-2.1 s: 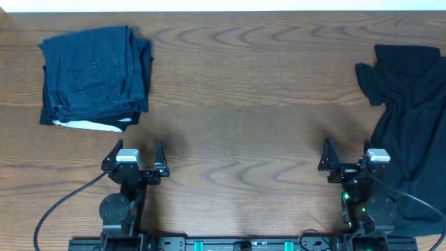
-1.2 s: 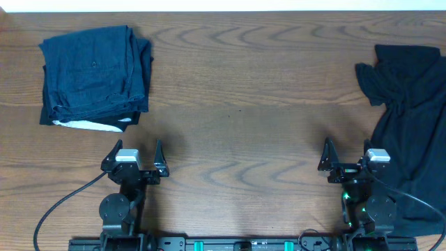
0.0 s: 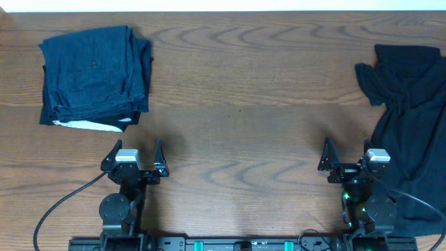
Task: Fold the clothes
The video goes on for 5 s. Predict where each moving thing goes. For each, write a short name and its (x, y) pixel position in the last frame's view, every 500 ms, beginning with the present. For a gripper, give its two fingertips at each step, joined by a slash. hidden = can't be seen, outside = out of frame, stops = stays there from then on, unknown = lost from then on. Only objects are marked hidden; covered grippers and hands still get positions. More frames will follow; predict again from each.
black t-shirt: (417, 134) (417, 134) (417, 134) (417, 134) (417, 134) (417, 134) (411, 132) (389, 125) (351, 115) (327, 115) (327, 115)
robot's right gripper: (330, 137)/(365, 140) (330, 137)/(365, 140) (338, 129)/(378, 128) (353, 66)/(395, 74) (380, 71)/(391, 75) (383, 82)/(383, 82) (368, 79)/(368, 79) (292, 77)/(292, 77) (231, 97)/(231, 97) (217, 91)/(229, 90) (285, 71)/(302, 72)

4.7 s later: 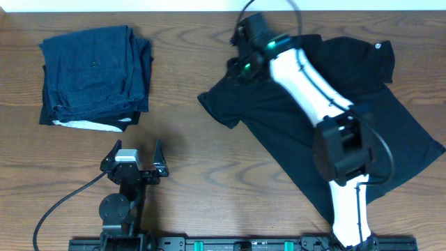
robot's left gripper: (120, 142)/(157, 141) (121, 141)/(158, 140) (125, 143)/(161, 143) (127, 143)/(163, 143) (130, 142)/(165, 144) stops
robot's right gripper: (233, 75)/(248, 74) (328, 69)/(329, 69) (377, 66)/(377, 66) (378, 79)/(378, 79) (382, 80)/(382, 80) (390, 73)/(390, 73) (393, 75)/(393, 75) (392, 70)/(392, 70) (395, 51)/(395, 51) (390, 43)/(390, 43) (365, 46)/(365, 46)

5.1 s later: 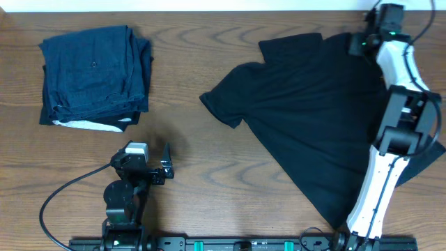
robot's left gripper: (131, 142)/(166, 144) (132, 144)/(167, 145) (132, 144)/(167, 145) (133, 142)/(168, 144) (157, 121)/(188, 131) (206, 91)/(231, 106) (221, 100)/(222, 100) (217, 98)/(217, 98) (215, 98)/(215, 98) (204, 104)/(205, 104) (199, 107)/(200, 108)
robot's right gripper: (357, 47)/(357, 47) (356, 46)/(356, 46) (355, 36)/(355, 36) (344, 28)/(352, 29) (353, 7)/(385, 13) (347, 33)/(379, 41) stops

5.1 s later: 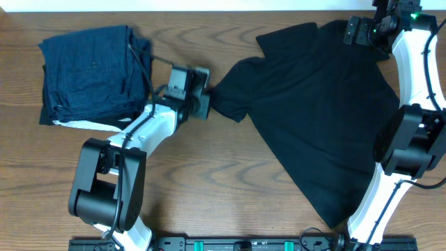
black t-shirt: (330, 109) (330, 109) (330, 109) (328, 110) (325, 110) (325, 110) (325, 110) (322, 111) (317, 111) (311, 110) (305, 110)
robot's left gripper: (203, 97)/(203, 97) (216, 87)/(217, 87) (217, 93)/(218, 93) (211, 99)/(211, 99) (196, 115)/(197, 115) (184, 114)/(185, 114) (213, 98)/(215, 98) (206, 104)/(209, 104) (182, 110)/(184, 110) (183, 111)/(185, 111) (210, 62)/(230, 74)

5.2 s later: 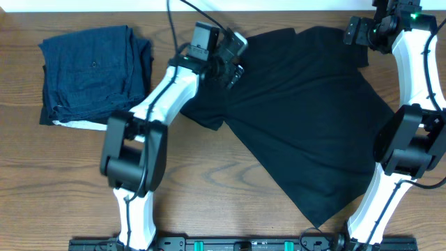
black t-shirt: (303, 110) (303, 110) (303, 110) (302, 110) (302, 110) (292, 112) (283, 116) (279, 118) stops
robot's left gripper: (223, 55)/(241, 72) (228, 59)/(242, 76) (222, 54)/(235, 68) (219, 57)/(232, 69) (226, 65)/(227, 65) (203, 77)/(204, 77) (189, 97)/(190, 97) (181, 103)/(182, 103) stops
robot's right gripper: (347, 33)/(379, 41) (347, 33)/(379, 41) (347, 33)/(379, 41) (347, 33)/(379, 41) (347, 33)/(379, 41) (347, 33)/(379, 41) (347, 33)/(379, 41) (347, 33)/(379, 41) (343, 78)/(375, 88) (386, 101)/(413, 110) (377, 116)/(399, 120)

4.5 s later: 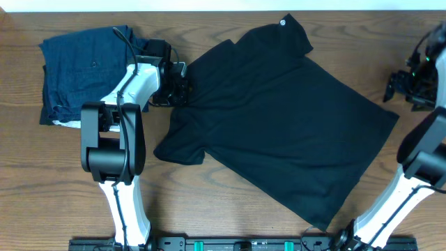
black t-shirt: (279, 118) (279, 115) (279, 113) (283, 107) (288, 101) (290, 98) (290, 98) (289, 98) (284, 99) stops
robot's left gripper: (181, 104)/(185, 104) (181, 104)/(185, 104) (183, 101)/(186, 101) (193, 102)/(199, 102) (197, 103)/(203, 104) (196, 101)/(211, 103) (195, 65)/(215, 69) (195, 77)/(207, 80) (183, 94)/(195, 96) (173, 94)/(198, 96) (162, 62)/(196, 64)
robot's right gripper: (386, 101)/(413, 110) (377, 116)/(399, 120) (389, 107)/(389, 107) (389, 82)/(389, 82) (393, 63)/(393, 63) (383, 57)/(413, 59) (382, 52)/(412, 58) (355, 69)/(382, 76) (349, 94)/(377, 105) (356, 116)/(386, 132) (355, 133)/(383, 155)

